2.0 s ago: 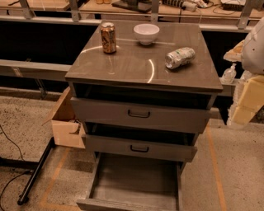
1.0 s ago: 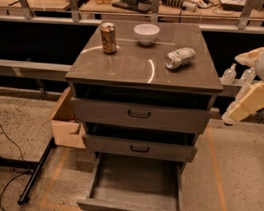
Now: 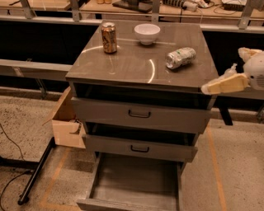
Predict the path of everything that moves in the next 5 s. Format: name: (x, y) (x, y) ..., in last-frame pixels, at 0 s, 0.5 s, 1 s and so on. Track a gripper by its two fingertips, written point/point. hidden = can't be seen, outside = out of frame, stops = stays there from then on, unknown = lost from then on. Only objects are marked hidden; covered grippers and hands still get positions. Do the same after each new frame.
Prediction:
robot gripper with yellow fingers: (204, 89)/(240, 51) (199, 66)/(242, 37) (193, 52)/(238, 30) (193, 52)/(234, 29) (193, 54)/(227, 27) (191, 58)/(216, 30) (192, 53)/(208, 18) (192, 59)/(196, 18) (190, 61)/(187, 16) (187, 60)/(182, 13) (185, 59)/(179, 11)

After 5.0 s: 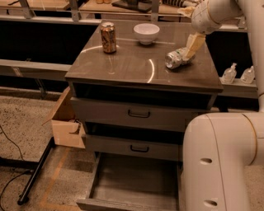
silver and green soda can: (180, 58) (180, 58) (180, 58) (180, 58) (180, 58) (180, 58) (179, 57) (172, 52) (171, 51) (169, 53) (169, 54)
robot gripper with yellow fingers: (185, 59)/(179, 11) (190, 59)/(183, 11) (196, 60)/(189, 13) (195, 65)/(187, 19) (191, 68)/(180, 25) (186, 70)/(175, 31) (182, 67)/(172, 42) (176, 60)/(171, 43) (173, 57)/(170, 43) (182, 43)/(181, 40) (199, 30)/(197, 28)

